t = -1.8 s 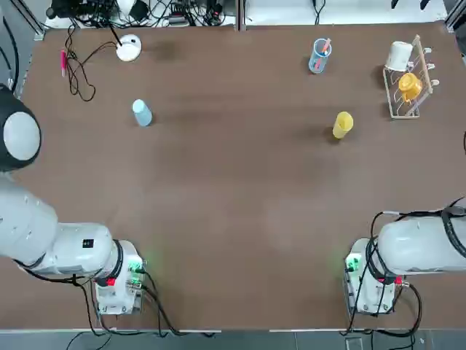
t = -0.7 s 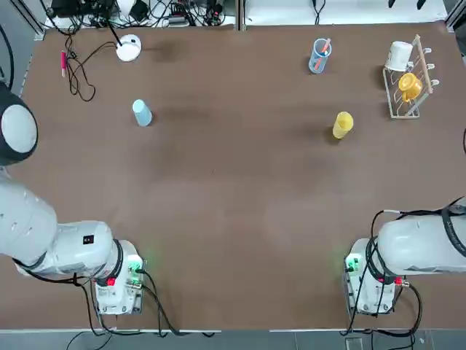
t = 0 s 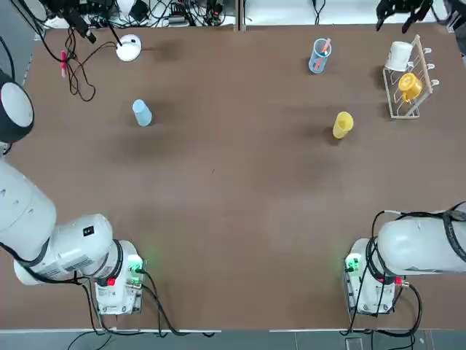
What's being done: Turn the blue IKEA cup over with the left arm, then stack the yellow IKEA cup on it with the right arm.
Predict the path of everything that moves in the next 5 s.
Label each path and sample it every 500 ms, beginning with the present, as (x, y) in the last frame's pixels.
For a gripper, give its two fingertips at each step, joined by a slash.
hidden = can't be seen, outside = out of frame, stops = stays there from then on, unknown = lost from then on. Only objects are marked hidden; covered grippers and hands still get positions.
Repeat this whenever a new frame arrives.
light blue plastic cup: (142, 113) (142, 113) (142, 113) (142, 113) (142, 113) (142, 113) (142, 113) (141, 99) (140, 86) (140, 70) (149, 51)
left gripper: (92, 42)/(95, 37) (99, 62)/(101, 51) (112, 87)/(115, 72) (123, 109)/(128, 90) (131, 116)/(135, 96) (139, 122)/(143, 102) (146, 126)/(149, 106) (144, 112)/(148, 94) (142, 98)/(147, 81) (141, 82)/(147, 67) (149, 64)/(154, 48)
right gripper: (377, 30)/(403, 33) (363, 72)/(387, 74) (355, 88)/(378, 90) (348, 103)/(370, 104) (347, 112)/(367, 113) (346, 120)/(365, 121) (344, 120)/(363, 122) (345, 120)/(359, 122) (346, 120)/(355, 122) (347, 120)/(352, 122) (348, 114)/(352, 116)

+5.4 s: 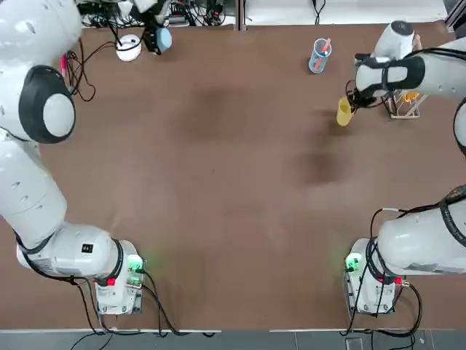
light blue plastic cup: (162, 39) (183, 57) (204, 75) hidden (234, 114) (236, 120) (238, 124) (239, 126) hidden (240, 128) (240, 128)
yellow plastic cup: (345, 112) (345, 108) (345, 104) (343, 101) (342, 100) (342, 99) (342, 98) (342, 98) (342, 97) (343, 96) (337, 89)
left gripper: (159, 54)/(165, 39) (180, 73)/(183, 57) (202, 92)/(201, 74) (220, 114)/(224, 98) (223, 117)/(240, 110) (222, 117)/(245, 115) (224, 120)/(247, 118) (224, 119)/(248, 117) (224, 113)/(248, 108) (226, 98)/(247, 95) (186, 50)/(201, 39)
right gripper: (350, 107)/(354, 109) (350, 104)/(354, 106) (350, 100)/(354, 102) (349, 98)/(353, 100) (348, 96)/(352, 98) (348, 95)/(352, 97) (348, 94)/(352, 97) (348, 94)/(352, 96) (348, 94)/(352, 96) (348, 92)/(352, 94) (343, 85)/(347, 87)

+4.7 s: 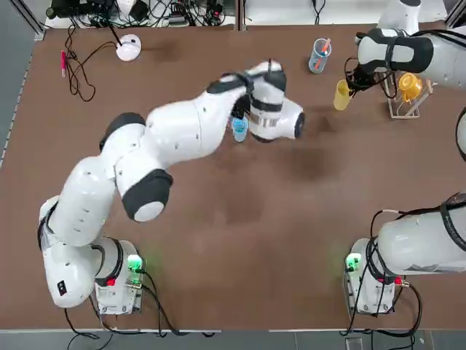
yellow plastic cup: (343, 95) (329, 84) (298, 71) (273, 82) (255, 96) (247, 105) (240, 114) (241, 118) (240, 115) (240, 125) (240, 125)
left gripper: (227, 91)/(246, 89) (172, 36)/(186, 22) outside outside outside outside outside outside outside outside outside
right gripper: (349, 91)/(352, 93) (335, 80)/(339, 82) (304, 68)/(308, 70) (278, 79)/(282, 81) (260, 92)/(264, 94) (251, 101)/(255, 103) (245, 110)/(249, 112) (246, 114)/(250, 117) (245, 112)/(248, 114) (241, 114)/(253, 119) (256, 90)/(272, 95)

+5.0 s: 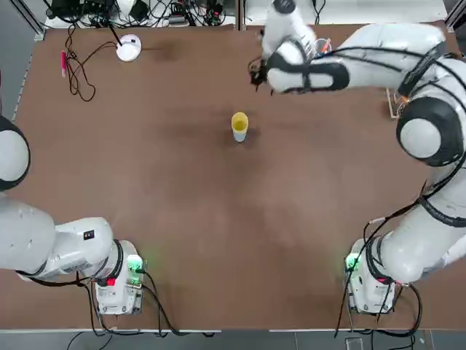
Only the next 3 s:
right gripper: (256, 90)/(272, 95) (297, 66)/(313, 68) (349, 51)/(368, 49) (379, 34)/(403, 33) (386, 17)/(412, 20) (388, 4)/(414, 8) (389, 0)/(416, 4)

